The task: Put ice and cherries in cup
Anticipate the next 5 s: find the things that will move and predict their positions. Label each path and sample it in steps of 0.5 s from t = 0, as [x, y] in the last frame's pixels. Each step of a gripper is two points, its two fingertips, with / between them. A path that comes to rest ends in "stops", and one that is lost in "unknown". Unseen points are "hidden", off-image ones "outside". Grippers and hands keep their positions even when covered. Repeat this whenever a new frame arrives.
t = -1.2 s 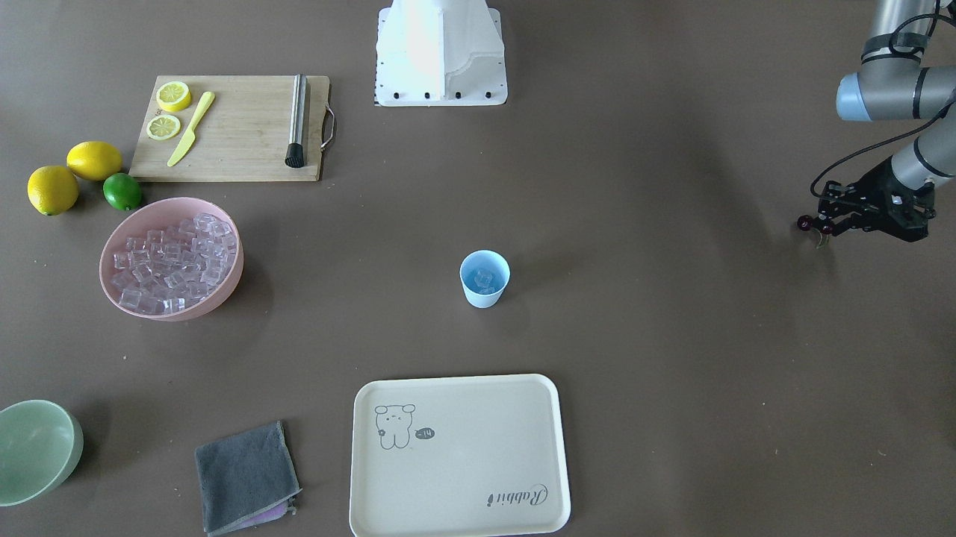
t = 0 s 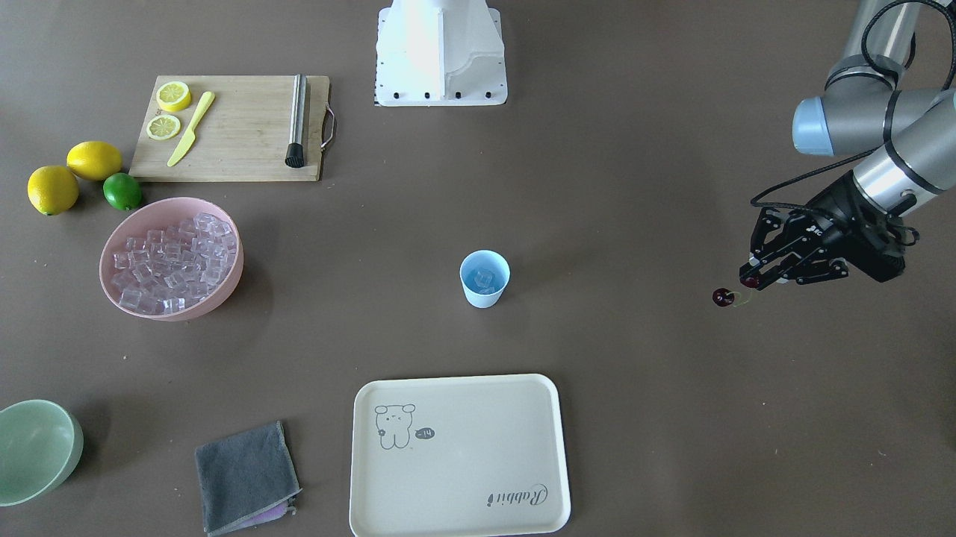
pair of dark red cherries: [736, 291] [631, 287] [577, 281] [529, 276] [488, 272] [486, 276] stops
robot's left gripper: [757, 283]/[744, 275] [657, 283]/[643, 272] [534, 266]/[521, 254] [498, 262]/[485, 252] [505, 268]/[492, 258] [508, 264]/[495, 254] [515, 264]/[481, 237] [567, 283]/[517, 247] [706, 304]/[650, 273] [871, 310]/[808, 288] outside/[936, 301]

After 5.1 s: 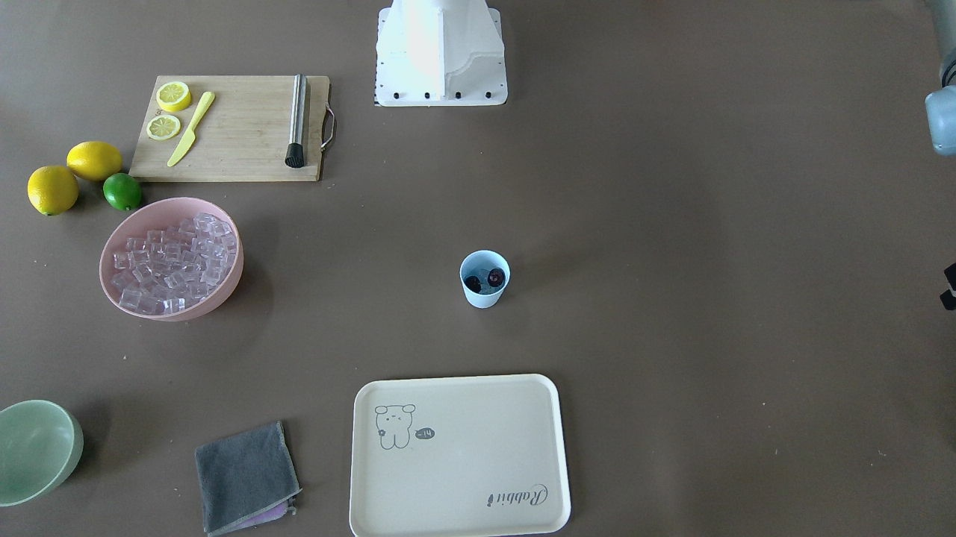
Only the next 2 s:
robot's left gripper: outside/[947, 302] outside outside outside outside

